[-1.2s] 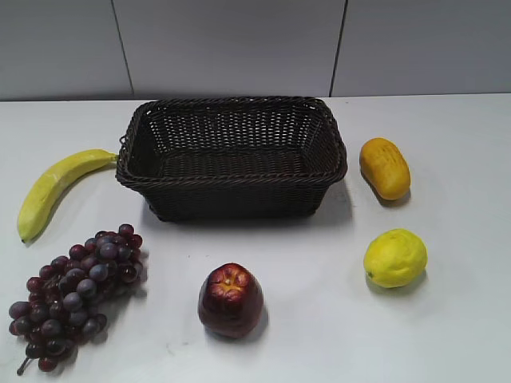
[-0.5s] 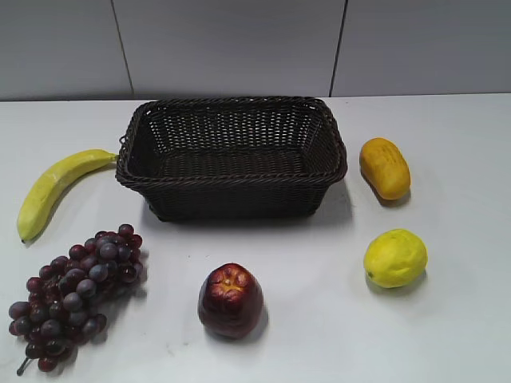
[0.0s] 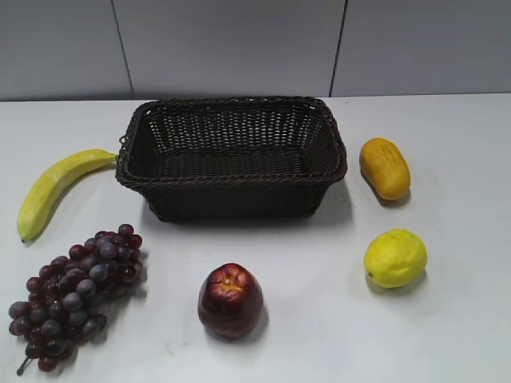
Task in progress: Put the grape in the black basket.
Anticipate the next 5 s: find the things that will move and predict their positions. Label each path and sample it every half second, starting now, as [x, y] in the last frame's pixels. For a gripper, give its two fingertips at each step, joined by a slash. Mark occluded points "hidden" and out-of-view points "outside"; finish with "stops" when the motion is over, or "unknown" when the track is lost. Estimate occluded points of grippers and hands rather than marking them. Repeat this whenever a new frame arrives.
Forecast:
bunch of purple grapes: [76, 296] [76, 296] [76, 296] [76, 296] [72, 312] [65, 179] [100, 43] [145, 51] [184, 107] [212, 148] [212, 148]
black robot gripper: outside outside outside [122, 289]/[75, 286] [109, 303]/[69, 296] [91, 157]/[58, 146] outside outside outside [195, 83]/[159, 82] [104, 37]/[52, 39]

